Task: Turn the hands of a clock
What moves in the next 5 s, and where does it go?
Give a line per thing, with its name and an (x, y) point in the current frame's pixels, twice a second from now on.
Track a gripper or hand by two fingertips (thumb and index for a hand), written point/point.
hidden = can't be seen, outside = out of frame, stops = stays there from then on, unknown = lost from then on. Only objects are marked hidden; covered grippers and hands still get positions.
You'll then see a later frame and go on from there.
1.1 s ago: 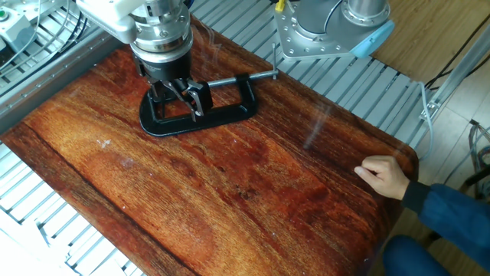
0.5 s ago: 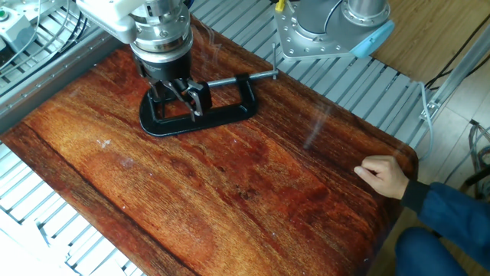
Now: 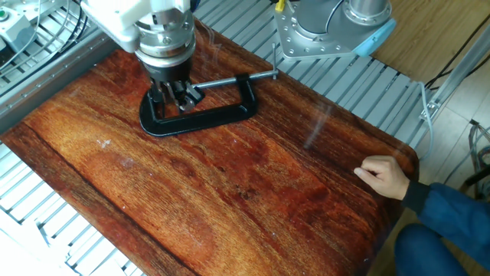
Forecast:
black C-clamp: (200, 104) (200, 104) (200, 104) (200, 104) (200, 104) (200, 104) (200, 105) (201, 107) (203, 110) (184, 119) (156, 127)
thin black clock hand: (158, 71) (158, 71) (158, 71) (158, 71) (158, 71) (158, 71) (160, 71) (167, 69) (173, 67) (174, 69) (172, 75)
human hand: (354, 169)/(363, 164) (354, 169)/(363, 164) (354, 169)/(363, 164) (354, 169)/(363, 164) (354, 169)/(363, 164) (351, 163)/(357, 157) (342, 153)/(343, 144) (316, 134)/(315, 122) (290, 116)/(287, 101) (259, 146)/(254, 131) (203, 184)/(197, 171)
gripper: (176, 102)/(176, 102) (157, 88)/(156, 87) (129, 57)/(129, 57) (122, 48)/(121, 47) (119, 51)/(119, 51) (121, 54)/(120, 54) (132, 68)/(132, 68) (144, 68)/(143, 68) (146, 65)/(145, 65) (151, 59)/(151, 59) (152, 57)/(151, 57)

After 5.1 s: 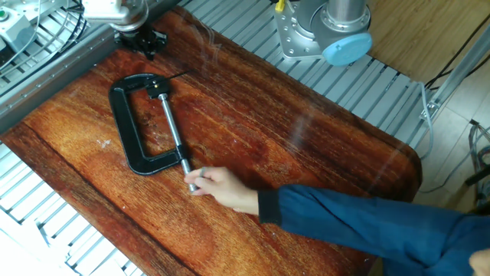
thin black clock hand: (172, 77) (172, 77) (172, 77) (173, 78) (173, 80) (174, 82) (171, 89) (168, 95) (163, 99) stops
human hand: (192, 192)/(186, 179) (273, 197)/(269, 184) (354, 181)/(346, 175) (354, 178)/(349, 177) stops
gripper: (152, 58)/(152, 58) (163, 59)/(163, 59) (182, 64)/(182, 64) (191, 72)/(191, 72) (188, 76)/(188, 76) (185, 80)/(184, 80) (180, 86)/(179, 86) (173, 90)/(173, 90) (169, 97)/(168, 97) (166, 97)/(166, 97) (176, 85)/(176, 85)

